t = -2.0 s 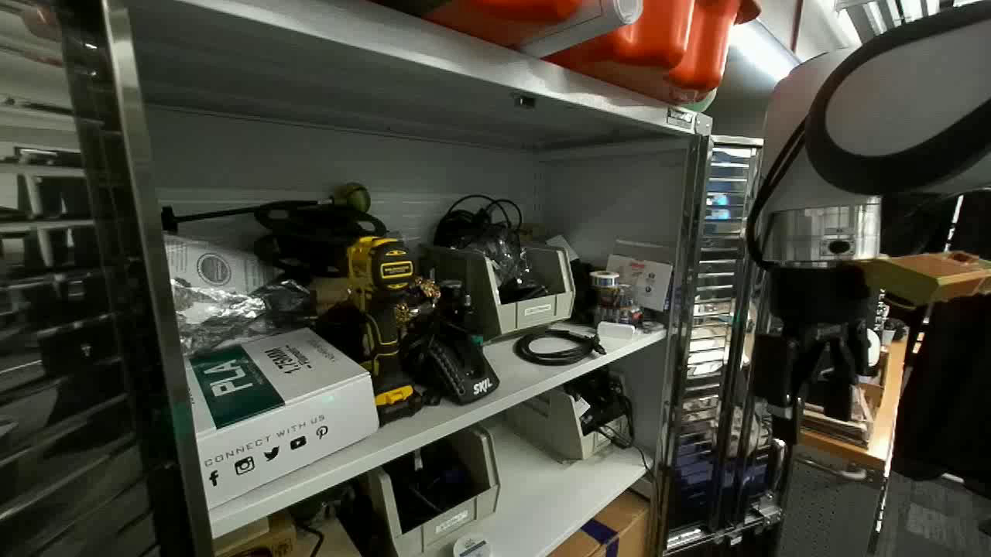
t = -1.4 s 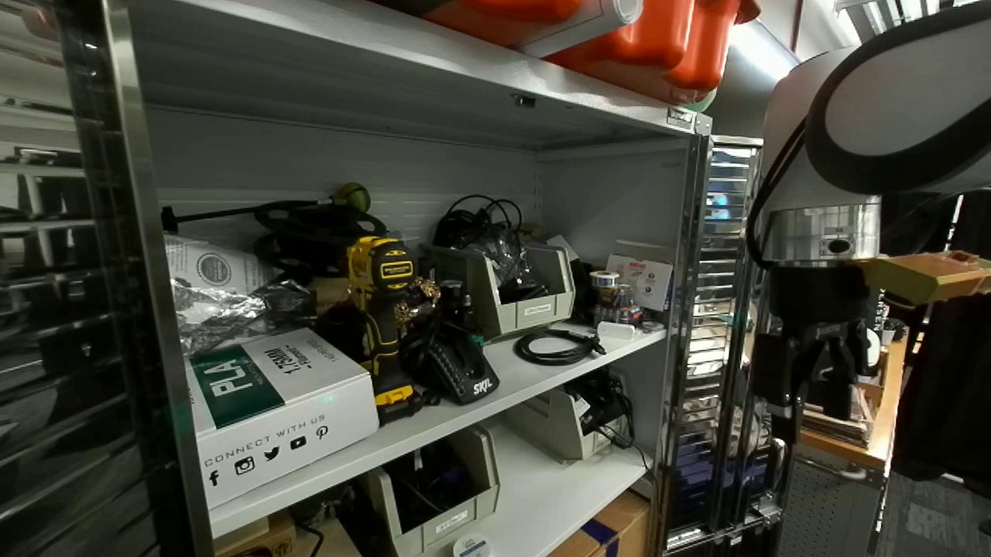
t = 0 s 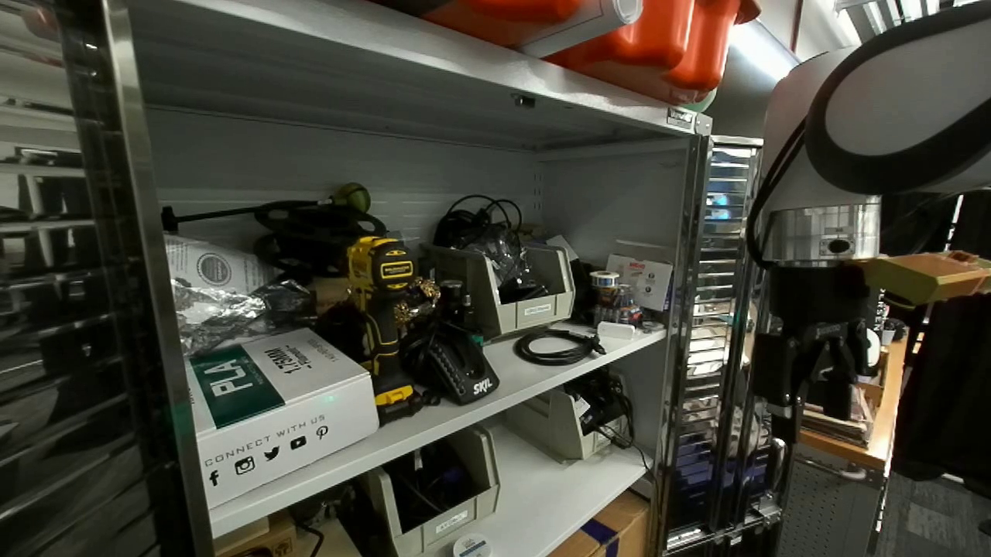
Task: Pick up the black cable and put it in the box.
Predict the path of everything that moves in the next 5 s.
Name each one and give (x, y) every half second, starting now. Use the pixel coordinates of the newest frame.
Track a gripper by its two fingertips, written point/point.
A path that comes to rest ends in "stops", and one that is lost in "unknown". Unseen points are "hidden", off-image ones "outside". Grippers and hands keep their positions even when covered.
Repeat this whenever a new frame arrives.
gripper: (834, 418)/(787, 439) (816, 413)/(769, 433) (738, 376)/(690, 386) (677, 343)/(627, 333) (639, 328)/(593, 314) (623, 331)/(579, 318) (615, 344)/(571, 333) (609, 356)/(568, 348) (599, 358)/(583, 357) (605, 359)/(592, 359) (615, 353)/(602, 351)

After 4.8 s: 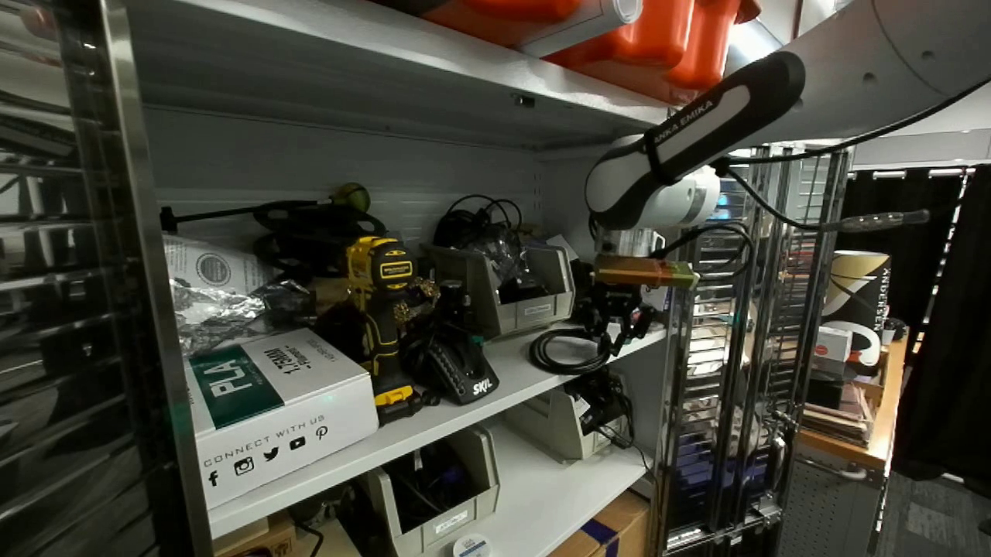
coiled black cable: (571, 351) (573, 333) (576, 292) (569, 248) (536, 232) (521, 249) (513, 262) (515, 268) stops
gripper: (615, 358)/(603, 357) (615, 342)/(603, 340) (620, 303)/(607, 299) (611, 259)/(599, 254) (571, 248)/(561, 243) (546, 257)/(536, 252) (545, 274)/(520, 265) (546, 277)/(507, 263) (562, 283)/(520, 273) (598, 316)/(553, 314) (648, 364)/(597, 367)

